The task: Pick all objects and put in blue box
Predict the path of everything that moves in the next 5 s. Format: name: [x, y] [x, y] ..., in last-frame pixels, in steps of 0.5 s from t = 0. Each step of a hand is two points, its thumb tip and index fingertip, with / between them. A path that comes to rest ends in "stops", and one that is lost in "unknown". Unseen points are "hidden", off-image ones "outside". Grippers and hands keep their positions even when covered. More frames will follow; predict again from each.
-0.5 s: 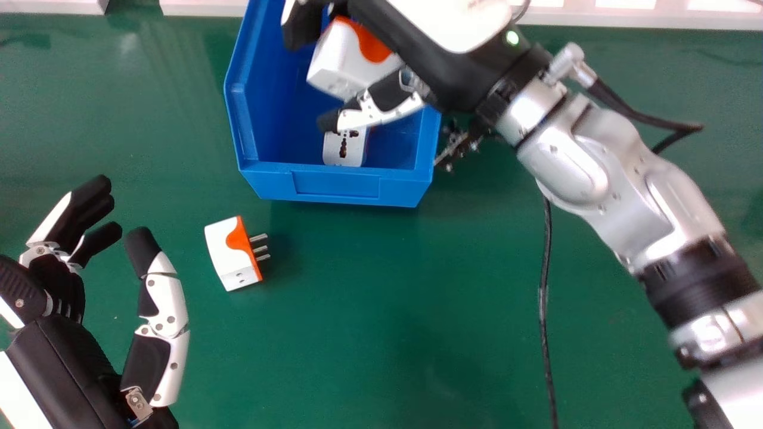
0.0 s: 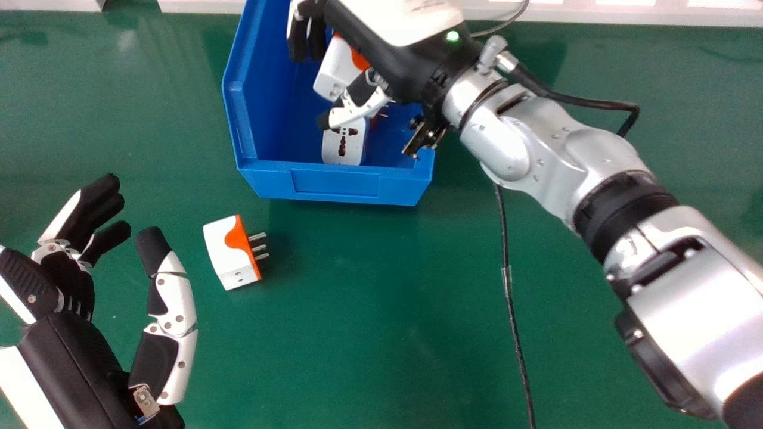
white and orange plug adapter: [346, 69] [331, 85] [315, 102] [312, 106] stops
white and orange plug adapter: [234, 253] [233, 253] [233, 253] [233, 253] [233, 255] [233, 256] [233, 256] [234, 255] [234, 255] [240, 266] [250, 282]
white and orange plug adapter: [347, 138] [362, 133] [377, 127] stops
left robot hand: [148, 234]/[113, 180] [168, 233]/[134, 179] [189, 232]/[156, 178] [195, 243]/[163, 188] [177, 251]/[144, 199] [157, 250]/[124, 198] [147, 242]/[115, 189] [142, 232]/[110, 178] stops
right robot hand: [321, 122]/[298, 57] [339, 123]/[306, 46] [356, 124]/[314, 34] [310, 212]/[279, 24] [285, 343]/[222, 131] [279, 376]/[188, 194] [273, 359]/[174, 199] [258, 358]/[153, 204] [269, 352]/[155, 216] [284, 333]/[194, 246] [273, 309]/[227, 264]

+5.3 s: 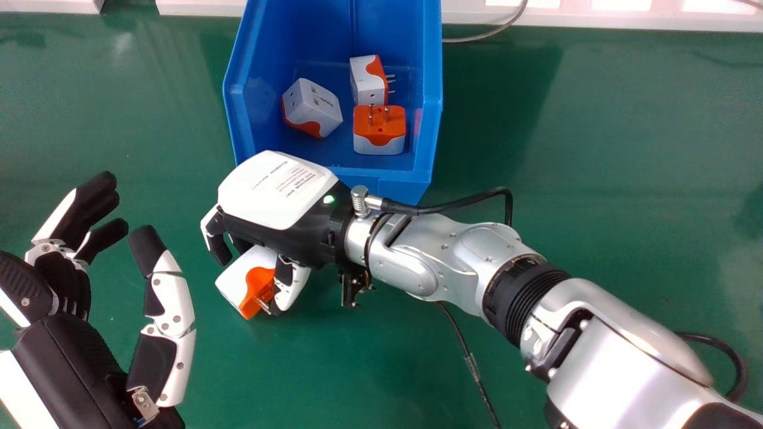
white and orange plug adapter: [250, 281] [243, 269] [262, 273] [308, 143] [338, 109] [361, 83] [360, 142] [365, 138] [361, 145] stops
white and orange plug adapter: [379, 129] [380, 129] [378, 129] [377, 129] [380, 127] [383, 126] [374, 106] [377, 107] [372, 113] stops
left robot hand: [141, 232]/[110, 178] [142, 231]/[111, 176] [149, 235]/[114, 179] [159, 236]/[120, 180] [157, 233]/[121, 177] [155, 230]/[122, 174] [155, 231]/[120, 175] [153, 238]/[117, 181] [155, 250]/[123, 192] [159, 253]/[126, 197] [159, 254]/[128, 197]
right robot hand: [272, 310]/[224, 261] [263, 299]/[223, 251] [286, 306]/[238, 249] [325, 186]/[290, 113] [348, 149]/[322, 81] [366, 120]/[346, 56] [368, 142]/[328, 5] [293, 166]/[355, 0] [408, 240]/[429, 64] [434, 265]/[449, 119] [433, 279]/[454, 110]

